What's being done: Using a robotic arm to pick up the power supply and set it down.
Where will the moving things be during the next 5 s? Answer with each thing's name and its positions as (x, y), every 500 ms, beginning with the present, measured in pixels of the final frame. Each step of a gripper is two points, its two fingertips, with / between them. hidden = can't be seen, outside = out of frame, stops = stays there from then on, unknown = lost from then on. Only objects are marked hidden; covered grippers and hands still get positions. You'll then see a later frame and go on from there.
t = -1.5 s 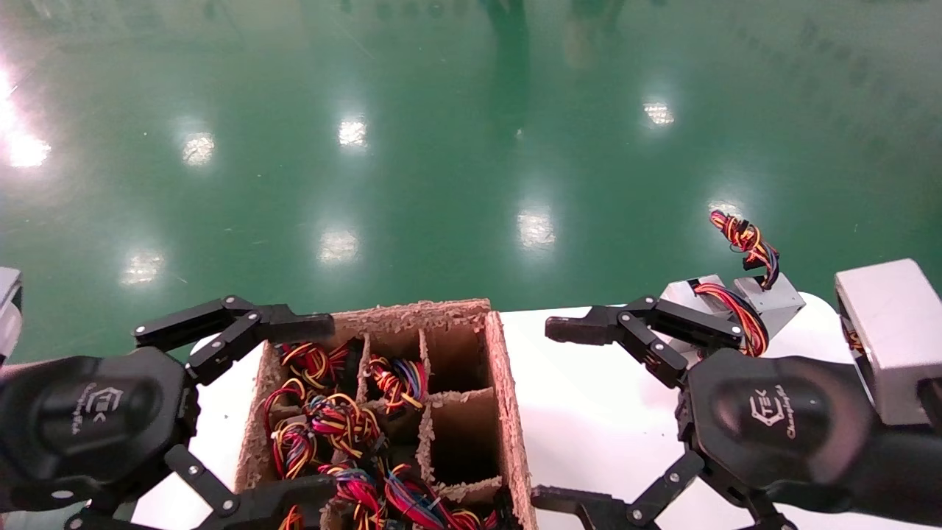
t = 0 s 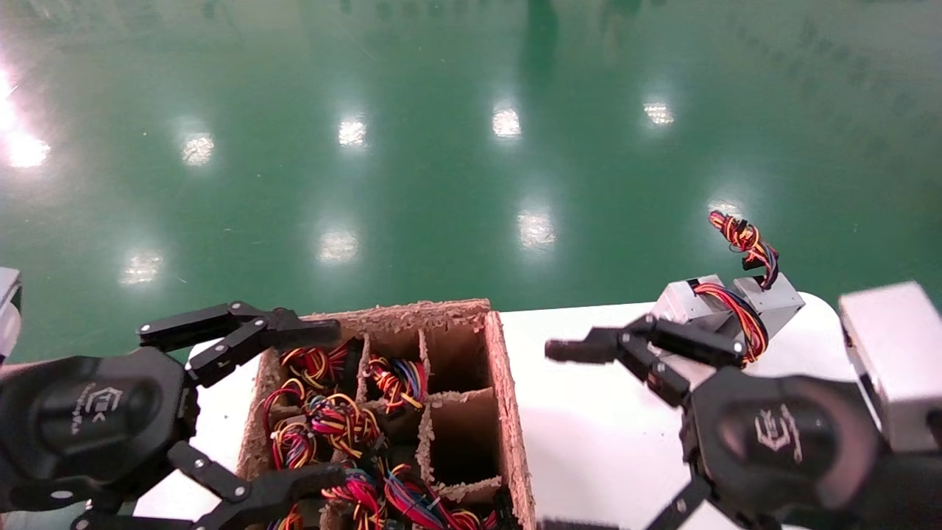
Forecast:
robot's left gripper: (339, 479)/(337, 337) (354, 449)/(351, 356) (362, 414)/(361, 383) (363, 402)/(362, 394) stops
robot's right gripper: outside/(571, 407) outside outside outside outside outside outside outside outside outside outside

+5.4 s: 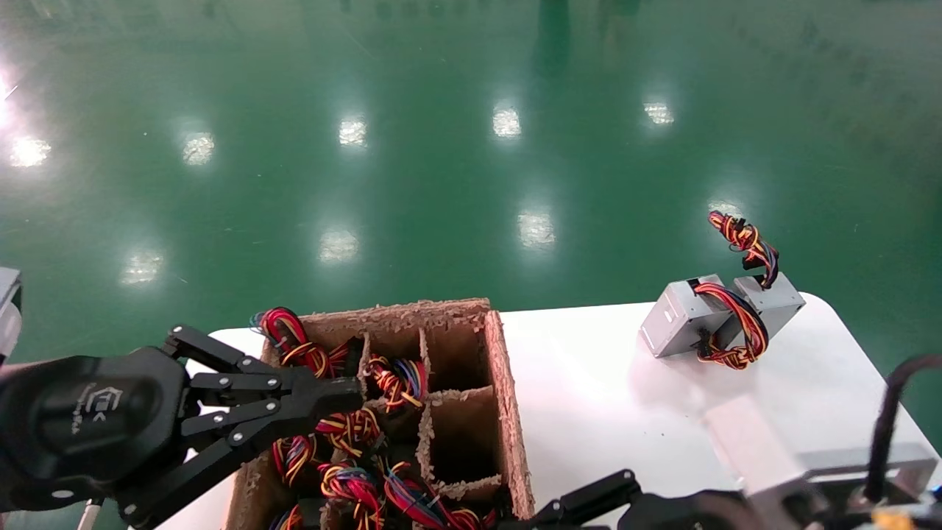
gray power supply with colored wires: hidden (474, 493) (578, 339) (726, 172) (851, 206) (883, 234) (875, 259) (862, 269) (845, 291) (827, 308) (817, 309)
robot's right gripper: outside outside/(545, 494) (705, 215)/(693, 205) (865, 59)/(861, 64) outside outside outside outside (936, 231)/outside (906, 252)/(917, 256) (880, 266)/(891, 270)

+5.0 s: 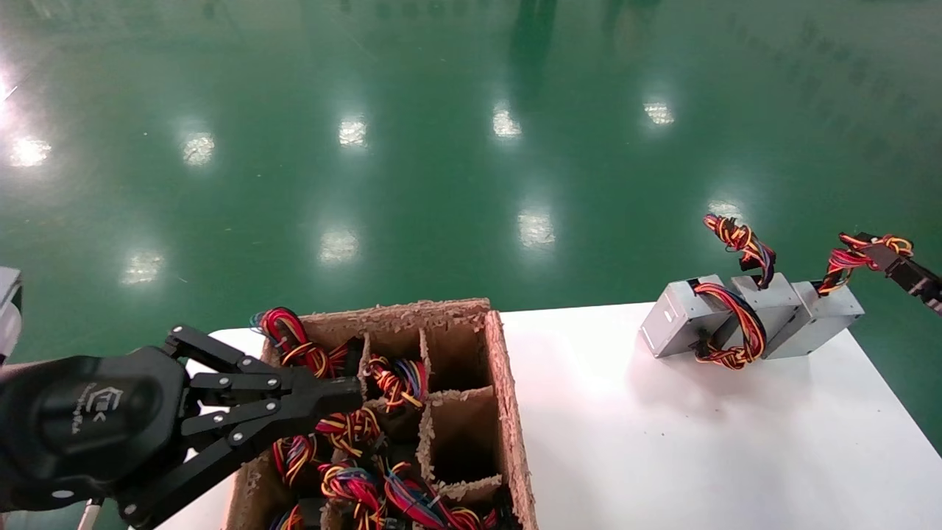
robot's left gripper: (363, 402)/(362, 394) (363, 402)/(362, 394) (363, 402)/(362, 394) (363, 402)/(362, 394) (363, 402)/(362, 394) (363, 402)/(362, 394) (362, 404)/(362, 392) (360, 425)/(358, 373) (347, 464)/(344, 346) (335, 484)/(334, 334) (333, 487)/(332, 332)
robot's right gripper: (880, 266)/(891, 270) (867, 274)/(878, 278) (866, 278)/(890, 287) (872, 267)/(915, 282) (877, 244)/(926, 260) (806, 212)/(848, 217) (718, 205)/(751, 192) (640, 262)/(665, 216) (580, 435)/(589, 324) outside/(567, 391) (571, 514)/(572, 375)

